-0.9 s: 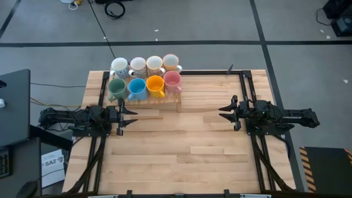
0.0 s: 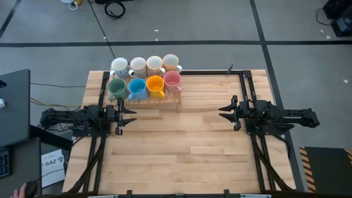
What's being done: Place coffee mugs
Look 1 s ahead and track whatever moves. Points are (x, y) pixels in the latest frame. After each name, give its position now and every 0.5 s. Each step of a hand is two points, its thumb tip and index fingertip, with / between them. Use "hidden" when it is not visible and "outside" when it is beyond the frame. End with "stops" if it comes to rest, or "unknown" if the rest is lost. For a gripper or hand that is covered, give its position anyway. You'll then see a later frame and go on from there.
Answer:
human hand: (16, 190)/(25, 184) (19, 196)/(26, 189) (19, 197)/(26, 192)

